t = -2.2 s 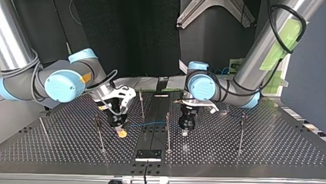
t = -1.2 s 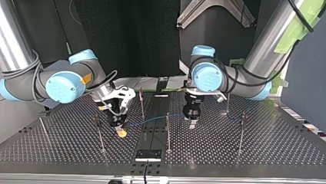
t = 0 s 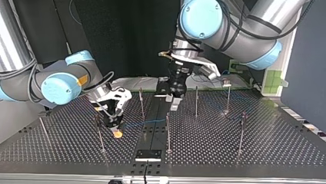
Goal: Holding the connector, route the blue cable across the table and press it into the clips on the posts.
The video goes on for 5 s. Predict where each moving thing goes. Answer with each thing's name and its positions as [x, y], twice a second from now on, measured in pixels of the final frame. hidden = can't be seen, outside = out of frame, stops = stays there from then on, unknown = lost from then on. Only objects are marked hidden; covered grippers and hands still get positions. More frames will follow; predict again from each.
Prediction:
blue cable with connector: [202, 106] [202, 106] [202, 106] [202, 106] [202, 106] [202, 105] [202, 105] [200, 103] [199, 102] [197, 100] [195, 99]
robot's left gripper: [169, 104] [141, 100] [140, 107] [142, 113] [148, 126] [148, 121] [152, 121] [152, 118] [155, 106] [155, 98] [155, 89]
robot's right gripper: [121, 129] [121, 129] [121, 130] [121, 130] [121, 129] [121, 129] [121, 129] [122, 129] [124, 120] [123, 114] [120, 106]

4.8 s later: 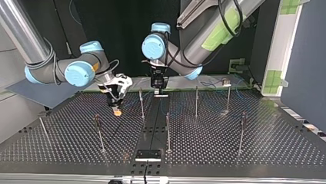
blue cable with connector: [195, 99] [194, 98] [192, 97] [191, 97] [190, 97] [188, 97] [188, 98] stops
robot's left gripper: [156, 92] [154, 88] [151, 87] [150, 91] [151, 92] [149, 98] [155, 110] [156, 109] [150, 101] [142, 92] [144, 86]
robot's right gripper: [121, 109] [123, 98] [125, 84] [123, 85] [117, 91] [114, 94] [114, 98] [113, 105] [113, 103] [111, 102] [110, 102]

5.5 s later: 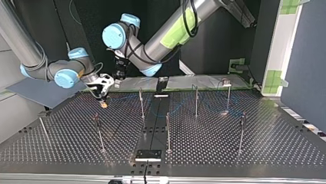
blue cable with connector: [185, 100] [184, 100] [184, 100] [184, 100] [184, 99] [184, 99] [182, 99] [181, 99] [179, 100] [177, 100] [175, 101]
robot's left gripper: [117, 83] [120, 86] [121, 91] [118, 97] [127, 94] [126, 92] [126, 91] [119, 96] [113, 100] [110, 105] [107, 109]
robot's right gripper: [107, 102] [104, 102] [106, 102] [106, 102] [106, 102] [106, 102] [106, 102] [98, 107] [92, 110] [86, 112] [82, 118]

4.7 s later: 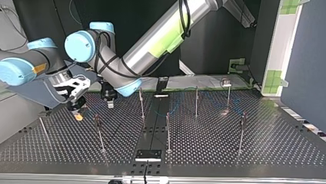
robot's left gripper: [109, 106] [107, 112] [108, 115] [116, 126] [118, 133] [113, 124] [116, 116] [104, 109] [113, 107] [113, 106] [113, 103]
robot's right gripper: [84, 114] [81, 120] [79, 123] [79, 123] [75, 123] [75, 123] [75, 123] [76, 123] [76, 123] [76, 123] [79, 122]

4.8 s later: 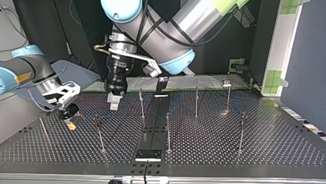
robot's left gripper: [110, 104] [115, 100] [122, 92] [135, 85] [144, 74] [146, 62] [155, 52] [162, 45] stops
robot's right gripper: [77, 122] [81, 122] [83, 122] [84, 122] [85, 122] [86, 122] [87, 121] [91, 121] stops

